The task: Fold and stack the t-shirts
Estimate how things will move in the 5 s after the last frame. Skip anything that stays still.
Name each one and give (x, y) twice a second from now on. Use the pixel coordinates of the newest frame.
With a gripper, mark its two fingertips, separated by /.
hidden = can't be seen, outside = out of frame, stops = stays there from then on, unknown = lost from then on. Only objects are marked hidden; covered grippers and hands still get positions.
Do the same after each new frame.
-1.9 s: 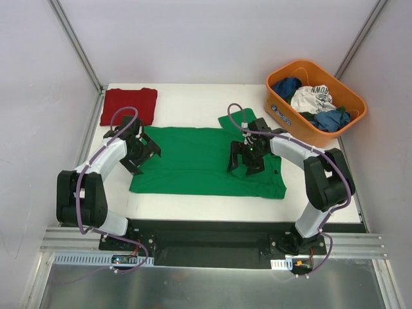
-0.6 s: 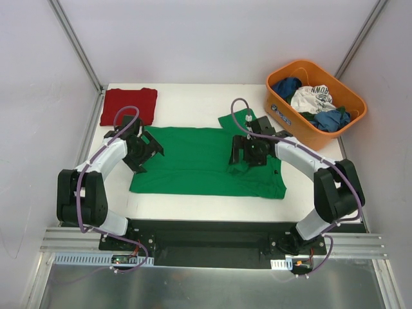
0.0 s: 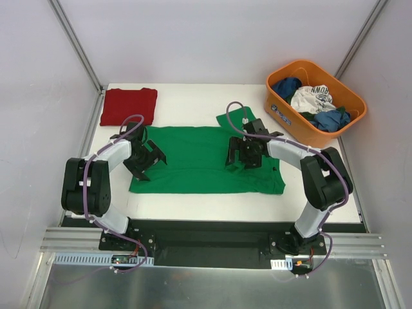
green t-shirt: (209, 158) (203, 151) (205, 153) (208, 160) (210, 169) (212, 179) stops
robot's left gripper: (150, 178)/(166, 163) (148, 181)/(164, 166) (146, 183)/(162, 168) (146, 183)/(162, 169) (150, 198)/(165, 181) (140, 170)/(157, 154) (137, 144)/(150, 134) (139, 152)/(148, 146) (137, 150)/(146, 145) (141, 147)/(143, 146) (142, 147)/(142, 147)
robot's right gripper: (226, 164)/(244, 167) (213, 136)/(229, 139) (225, 153)/(243, 154) (240, 169)/(259, 172) (252, 201)/(272, 206) (257, 164)/(279, 165) (249, 132)/(270, 132) (245, 124)/(264, 123) (242, 121)/(261, 119) (239, 121)/(257, 120) (240, 122)/(253, 122)

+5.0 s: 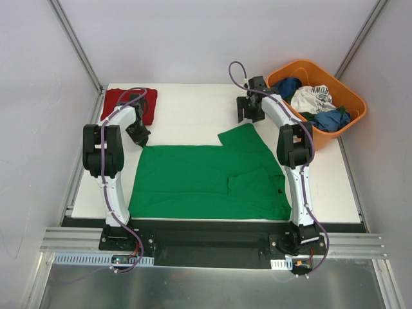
green t-shirt: (212, 180) (212, 180) (212, 180) (211, 182) (209, 188) (209, 191) stops
robot's left gripper: (142, 147)/(142, 147) (142, 148)/(142, 148) (142, 147)/(143, 146) (142, 153)/(143, 153) (139, 163)/(140, 163) (134, 159)/(135, 158) (133, 169)/(133, 169) (129, 184)/(140, 176) (132, 178)/(151, 163) (144, 187)/(163, 174) (140, 189)/(158, 176)
robot's right gripper: (239, 122)/(253, 122) (244, 126)/(252, 125) (246, 129)/(246, 129) (246, 138)/(246, 138) (254, 156)/(254, 156) (260, 163)/(260, 163) (264, 174)/(264, 174) (261, 189)/(265, 188) (249, 191)/(267, 188) (243, 200)/(262, 199) (252, 206)/(273, 207)

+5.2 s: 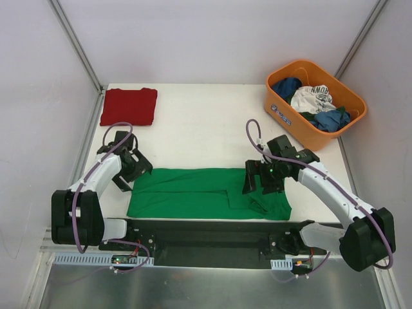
green t-shirt: (209, 194) (209, 195) (209, 195) (209, 195) (209, 195) (209, 195) (209, 195) (209, 195) (209, 193) (203, 176) (200, 169)
robot's left gripper: (131, 188)/(149, 173) (129, 187)/(146, 172) (129, 185)/(147, 170) (128, 183)/(145, 168) (128, 185)/(146, 169) (128, 185)/(145, 169) (128, 185)/(146, 169) (135, 183)/(152, 168) (150, 184)/(169, 172) (151, 185)/(170, 174) (151, 188)/(170, 176)
robot's right gripper: (244, 193)/(262, 193) (241, 210)/(259, 212) (234, 200)/(252, 193) (229, 209)/(238, 205) (228, 206)/(235, 203) (234, 204)/(234, 204) (225, 204)/(226, 203) (217, 203)/(236, 195) (239, 200)/(260, 203) (234, 164)/(254, 165) (228, 141)/(246, 139)

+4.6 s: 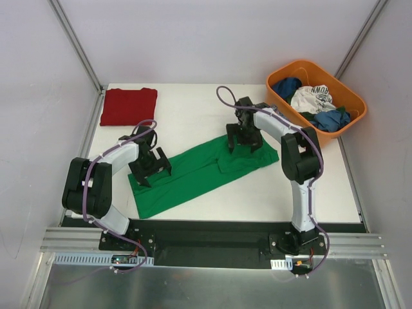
green t-shirt: (201, 169) (200, 168) (200, 168) (200, 163) (209, 157) (214, 155) (214, 155) (214, 155) (218, 154) stops
robot's left gripper: (151, 185)/(170, 174) (150, 189)/(169, 177) (158, 184)/(177, 174) (175, 192)/(193, 183) (202, 185)/(221, 176) (221, 184)/(241, 180) (166, 179)/(185, 169) (166, 194)/(186, 185) (179, 198)/(193, 191) (189, 202)/(191, 201) (189, 203)/(189, 203)
robot's right gripper: (232, 153)/(251, 152) (228, 140)/(246, 137) (230, 155)/(249, 158) (224, 147)/(242, 152) (223, 121)/(237, 127) (232, 111)/(249, 114) (215, 140)/(233, 141) (211, 153)/(229, 154) (219, 147)/(237, 147) (225, 151)/(244, 150) (228, 199)/(246, 190)

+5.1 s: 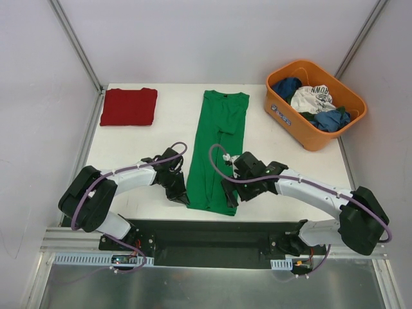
green t-shirt: (219, 154) (218, 154) (219, 164) (221, 161) (223, 149) (224, 147) (224, 145) stops
robot's left gripper: (189, 203)/(189, 203) (189, 204)/(189, 204) (186, 212)/(186, 212) (191, 193)/(192, 193) (201, 156)/(201, 156) (202, 145)/(202, 145) (200, 143)/(205, 143) (187, 147)/(207, 144) (160, 166)/(181, 159) (160, 168)/(180, 161) (168, 171)/(187, 163)
robot's right gripper: (228, 205)/(245, 197) (232, 215)/(237, 213) (228, 228)/(228, 228) (229, 217)/(229, 217) (237, 179)/(237, 179) (241, 163)/(241, 163) (240, 160)/(241, 160) (232, 158)/(250, 155) (201, 165)/(216, 160) (199, 149)/(215, 145) (222, 135)/(242, 128)

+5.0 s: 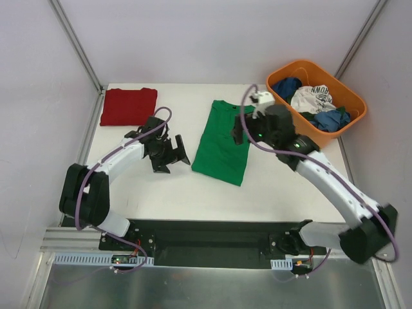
green t-shirt: (226, 143) (226, 143) (226, 143) (226, 143) (225, 151) (220, 168) (218, 172) (221, 169) (223, 165) (225, 163) (226, 162)
robot's left gripper: (171, 171)/(189, 163) (188, 167)/(198, 163) (195, 169)/(195, 169) (195, 169)/(195, 169) (192, 173)/(192, 172) (178, 175)/(178, 175) (182, 163)/(183, 163) (195, 143)/(195, 143) (200, 135)/(200, 135) (206, 132)/(206, 132) (195, 134)/(214, 129)
robot's right gripper: (231, 132)/(252, 126) (253, 163)/(275, 162) (241, 176)/(259, 176) (231, 186)/(243, 184) (233, 188)/(234, 188) (231, 206)/(231, 206) (237, 195)/(237, 195) (245, 172)/(245, 172) (248, 161)/(248, 161) (251, 155)/(252, 155) (243, 150)/(259, 156)

